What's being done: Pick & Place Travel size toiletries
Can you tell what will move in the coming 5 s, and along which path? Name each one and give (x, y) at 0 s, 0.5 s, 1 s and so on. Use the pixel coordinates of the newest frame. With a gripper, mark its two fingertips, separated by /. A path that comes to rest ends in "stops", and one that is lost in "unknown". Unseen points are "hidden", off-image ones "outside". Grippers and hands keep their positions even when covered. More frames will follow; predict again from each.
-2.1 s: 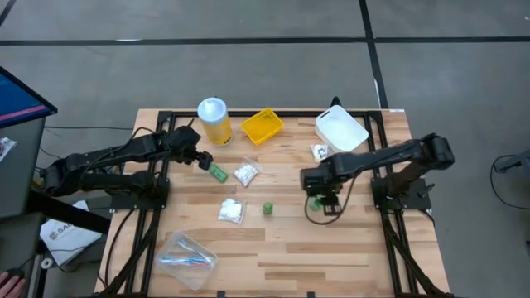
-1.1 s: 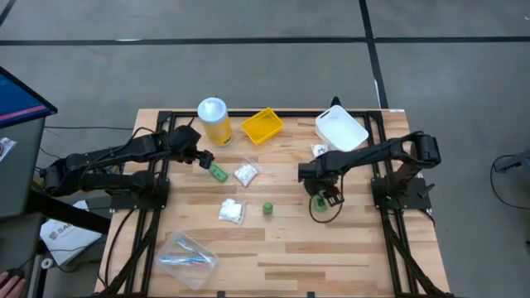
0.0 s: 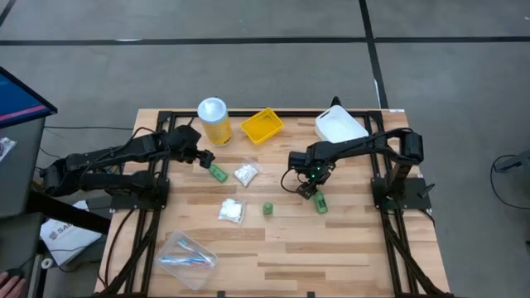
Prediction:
small green bottle: (320, 202) (320, 203) (320, 203) (320, 203) (322, 204) (326, 204) (323, 158) (319, 112) (326, 110) (329, 116) (328, 123)
robot's right gripper: (311, 192)/(318, 184) (313, 194)/(321, 187) (310, 186)/(318, 180) (318, 186)/(328, 183) (314, 194)/(323, 191) (319, 195)/(323, 193) (302, 173)/(305, 171) (315, 102)/(319, 99) (327, 97)/(332, 96) (330, 103)/(335, 102) (327, 108)/(331, 107)

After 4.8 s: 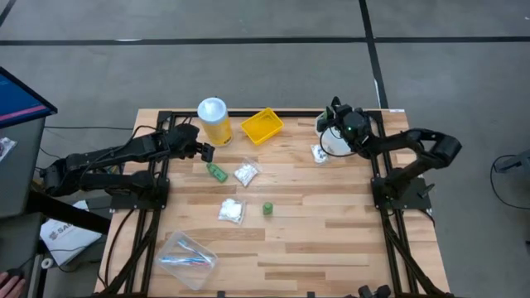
small green bottle: (267, 209) (267, 209) (267, 209) (267, 209) (267, 209) (267, 209) (267, 209) (267, 207) (288, 152) (301, 119) hidden
robot's right gripper: (327, 106)/(331, 105) (326, 111)/(331, 110) (326, 112)/(332, 110) (324, 108)/(335, 105) (285, 131)/(291, 120) (270, 203)/(265, 189) (266, 213)/(262, 201) (265, 209)/(262, 202) (266, 181)/(265, 176) (317, 101)/(320, 98) (333, 106)/(337, 104)

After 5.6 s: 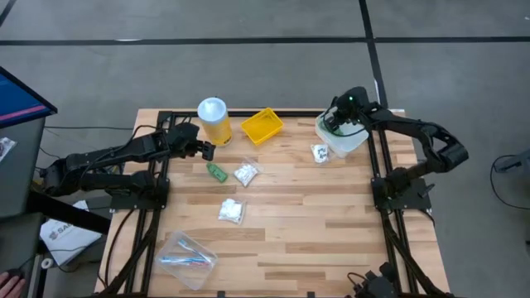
small green bottle: (217, 172) (217, 172) (217, 172) (217, 172) (217, 172) (217, 172) (217, 172) (229, 179) (248, 192) (258, 197) (258, 197)
robot's left gripper: (204, 142)/(215, 146) (204, 142)/(215, 146) (204, 142)/(216, 145) (203, 143)/(215, 146) (189, 156)/(203, 159) (197, 164)/(206, 162) (198, 164)/(209, 159) (218, 173)/(228, 169) (243, 185)/(252, 182) (257, 169)/(264, 167) (223, 148)/(227, 147)
robot's right gripper: (333, 113)/(336, 110) (333, 111)/(337, 108) (331, 109)/(340, 103) (311, 99)/(319, 90) (271, 142)/(275, 132) (259, 159)/(262, 149) (260, 157)/(263, 148) (260, 159)/(263, 150) (262, 167)/(264, 158) (277, 187)/(280, 179) (257, 193)/(262, 183)

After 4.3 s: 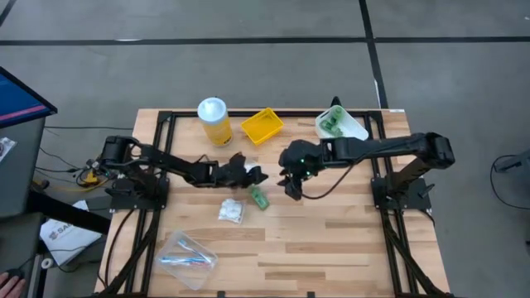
small green bottle: (258, 197) (258, 197) (260, 198) (261, 198) (264, 200) (268, 203) stops
robot's left gripper: (260, 178)/(268, 176) (235, 151)/(240, 149) (218, 148)/(221, 146) (212, 142)/(214, 141) (208, 140)/(208, 140) (208, 140)/(208, 140) (208, 140)/(208, 140) (209, 141)/(209, 141) (209, 141)/(209, 141) stops
robot's right gripper: (278, 184)/(280, 175) (265, 189)/(269, 180) (250, 192)/(255, 181) (249, 191)/(255, 181) (250, 194)/(255, 185) (257, 191)/(259, 184) (270, 178)/(278, 172) (265, 184)/(276, 181) (265, 192)/(275, 191) (264, 193)/(273, 192) (265, 193)/(271, 191)

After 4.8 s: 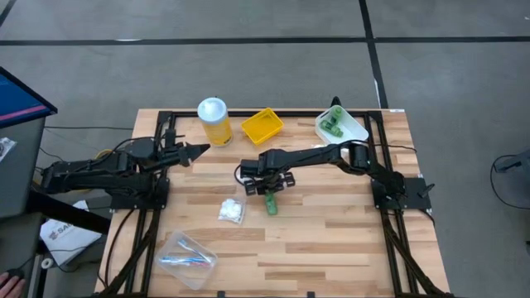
small green bottle: (271, 204) (271, 205) (271, 206) (271, 206) hidden hidden (339, 127) (339, 132) (343, 137) stops
robot's right gripper: (265, 193)/(272, 192) (265, 193)/(269, 192) (264, 195)/(271, 193) (264, 189)/(268, 188) (286, 129)/(290, 127) (325, 114)/(330, 113) (342, 117)/(346, 117) (337, 120)/(341, 120) (341, 127)/(345, 127) stops

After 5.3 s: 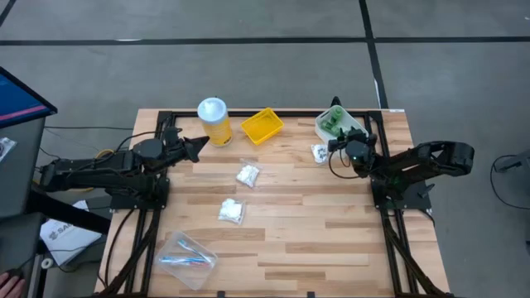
small clear bag of white items: (320, 153) (320, 153) (320, 153) (320, 153) (320, 153) (318, 150) (317, 149) (298, 144) (271, 123) (264, 126) (266, 127)
robot's right gripper: (341, 128)/(350, 127) (330, 114)/(345, 110) (314, 130)/(328, 126) (314, 166)/(328, 167) (311, 162)/(324, 166) (310, 160)/(321, 163) (316, 162)/(318, 163) (306, 160)/(306, 160) (279, 130)/(279, 130) (274, 127)/(274, 127) (272, 124)/(278, 121)

